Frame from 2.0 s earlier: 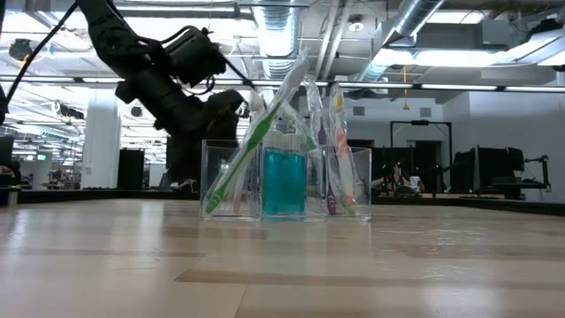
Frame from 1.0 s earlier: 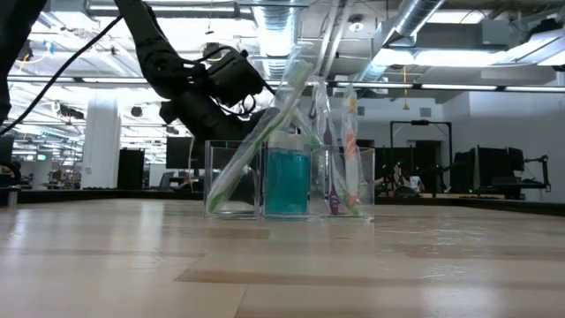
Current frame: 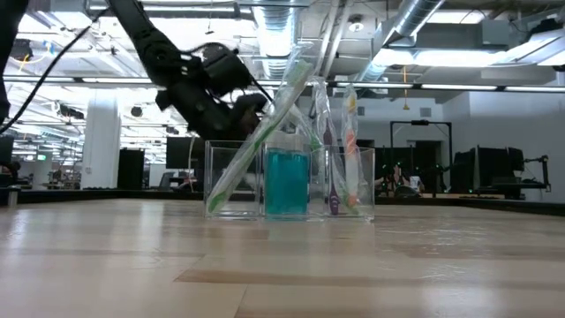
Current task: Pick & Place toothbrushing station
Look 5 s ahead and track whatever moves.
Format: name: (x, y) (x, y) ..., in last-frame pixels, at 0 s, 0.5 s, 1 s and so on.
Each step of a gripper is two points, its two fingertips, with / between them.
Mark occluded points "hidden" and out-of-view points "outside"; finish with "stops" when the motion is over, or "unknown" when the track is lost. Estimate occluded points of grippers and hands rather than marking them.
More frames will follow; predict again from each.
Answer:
wrapped purple toothbrush: (275, 156) (251, 80) (224, 5) (206, 20) (188, 35) (193, 52) (190, 72) (196, 94) (209, 115) (220, 132) (224, 130)
robot's left gripper: (264, 182)/(264, 182) (234, 68)/(234, 68) outside outside outside outside (156, 18)/(156, 18) (175, 46)/(175, 46) (194, 67)/(194, 67) (206, 88)/(207, 87) (218, 84)/(228, 71)

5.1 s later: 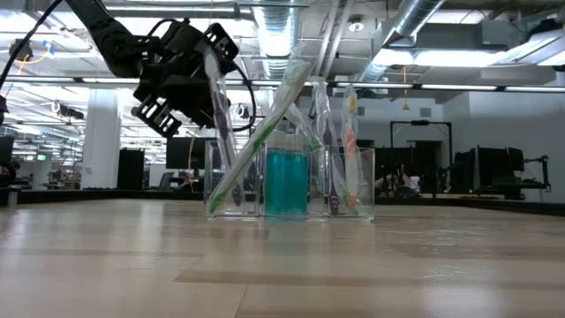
wrapped purple toothbrush: (224, 128) (218, 124) (212, 123) (210, 133) stops
robot's left gripper: (218, 85)/(232, 67) (214, 86)/(237, 57) (201, 75)/(227, 45) (191, 95)/(216, 61) (193, 147)/(216, 114) (235, 45)/(237, 22) outside outside outside outside (149, 39)/(142, 27)
robot's right gripper: outside outside outside outside outside outside outside outside outside outside (445, 42)/(437, 61)

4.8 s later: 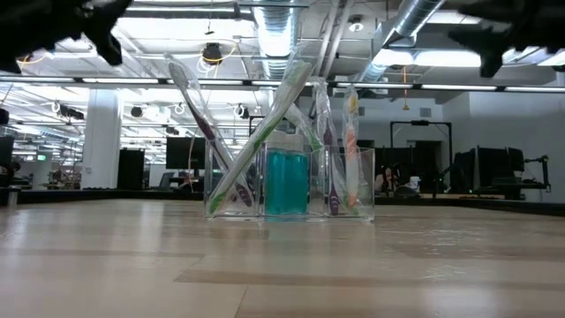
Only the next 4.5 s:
robot's left gripper: outside (161, 85)/(160, 76) (163, 94)/(163, 84) (161, 83)/(160, 73) (154, 48)/(149, 36) (151, 43)/(146, 30) (152, 42)/(146, 29) (154, 46)/(149, 33) (160, 63)/(156, 51) (164, 77)/(161, 65)
robot's right gripper: (455, 13)/(445, 33) (436, 87)/(433, 103) (432, 103)/(432, 117) (433, 101)/(432, 115) (437, 78)/(430, 96) stops

